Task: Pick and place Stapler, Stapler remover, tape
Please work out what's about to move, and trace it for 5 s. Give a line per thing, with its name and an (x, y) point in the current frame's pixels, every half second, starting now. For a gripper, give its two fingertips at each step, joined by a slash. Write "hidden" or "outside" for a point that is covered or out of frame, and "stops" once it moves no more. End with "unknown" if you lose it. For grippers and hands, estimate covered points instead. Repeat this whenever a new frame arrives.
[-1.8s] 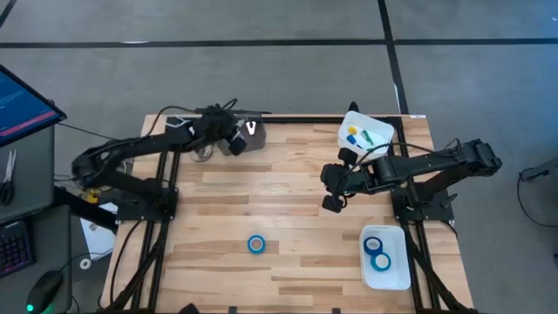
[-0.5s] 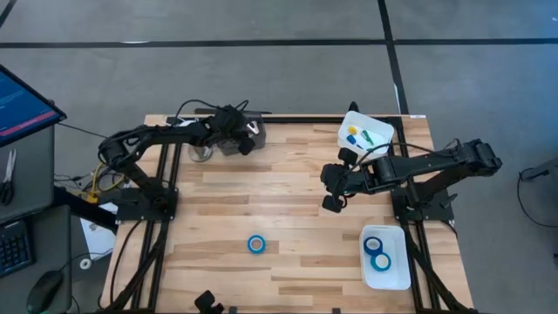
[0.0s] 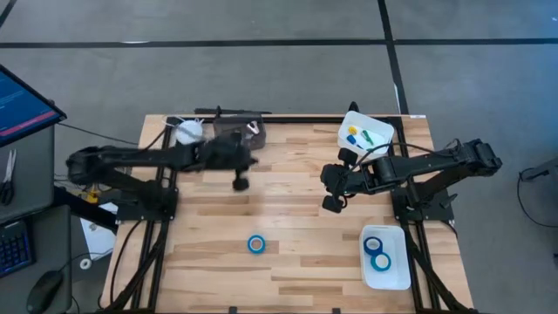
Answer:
light blue tape roll: (256, 244) (256, 244) (256, 244) (256, 244) (258, 245) (257, 245) (268, 215) (265, 192) (262, 180) stops
robot's left gripper: (259, 158)/(259, 159) (249, 210)/(248, 216) (253, 224)/(251, 233) (254, 230)/(253, 239) (256, 235)/(256, 243) (259, 239)/(259, 242) (270, 214)/(269, 215) (267, 183)/(267, 184) (264, 170)/(264, 171) stops
robot's right gripper: (322, 180)/(323, 176) (322, 180)/(323, 176) (322, 180)/(323, 176) (322, 180)/(323, 176) (322, 180)/(323, 176) (322, 180)/(323, 176) (315, 192)/(315, 187) (302, 196)/(302, 194) (299, 182)/(300, 180) (275, 191)/(277, 180) (259, 191)/(260, 180)

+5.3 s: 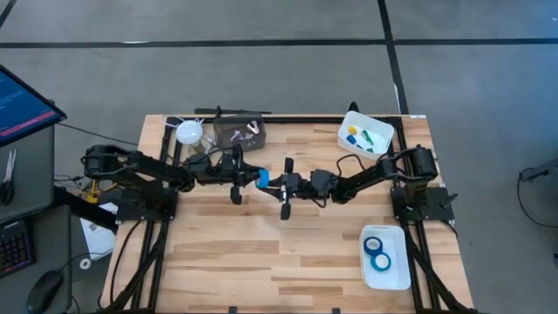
light blue tape roll: (262, 178) (273, 175) (313, 177) (355, 205) (367, 215) (376, 222) hidden hidden hidden (393, 255) (393, 255)
white plastic bin: (385, 257) (385, 257) (385, 257) (386, 259) (390, 267) (392, 273) stops
dark blue tape roll: (373, 246) (373, 246) (373, 246) (373, 247) (375, 253) (377, 257) (377, 257) (377, 257) hidden (377, 257) (377, 257)
teal blue tape roll: (381, 262) (381, 262) (381, 262) (382, 263) (384, 270) (386, 275) hidden hidden hidden (386, 275) (386, 275)
robot's left gripper: (264, 170)/(264, 172) (264, 168)/(265, 174) (264, 169)/(264, 174) (264, 169)/(264, 174) (264, 168)/(264, 173) (264, 167)/(264, 172) (264, 167)/(264, 172) (264, 168)/(264, 173) (261, 165)/(261, 171) (247, 163)/(247, 168) (235, 161)/(235, 161)
robot's right gripper: (259, 186)/(260, 183) (263, 183)/(264, 182) (307, 180)/(308, 178) (357, 216)/(358, 215) (377, 230)/(378, 229) (375, 236)/(376, 235) (391, 267)/(393, 266) (388, 264)/(397, 257) (361, 234)/(367, 226) (350, 188)/(350, 188) (343, 181)/(343, 181)

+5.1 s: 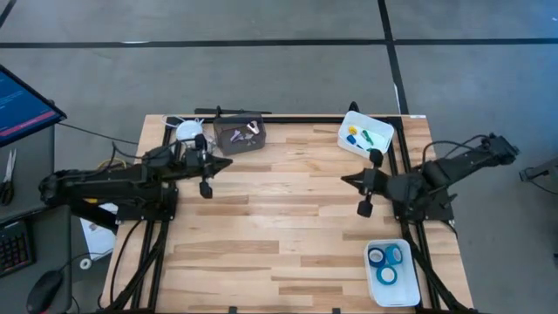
robot's left gripper: (233, 161)/(233, 161) (212, 163)/(212, 163) (200, 163)/(200, 163) (201, 165)/(201, 165) (202, 167)/(202, 168) (214, 181)/(214, 181) (217, 183)/(217, 183) (217, 186)/(217, 186) stops
robot's right gripper: (342, 179)/(342, 179) (352, 172)/(352, 172) (361, 172)/(361, 172) (369, 172)/(369, 172) (360, 186)/(360, 186) (355, 199)/(355, 199) (355, 205)/(355, 205) stops

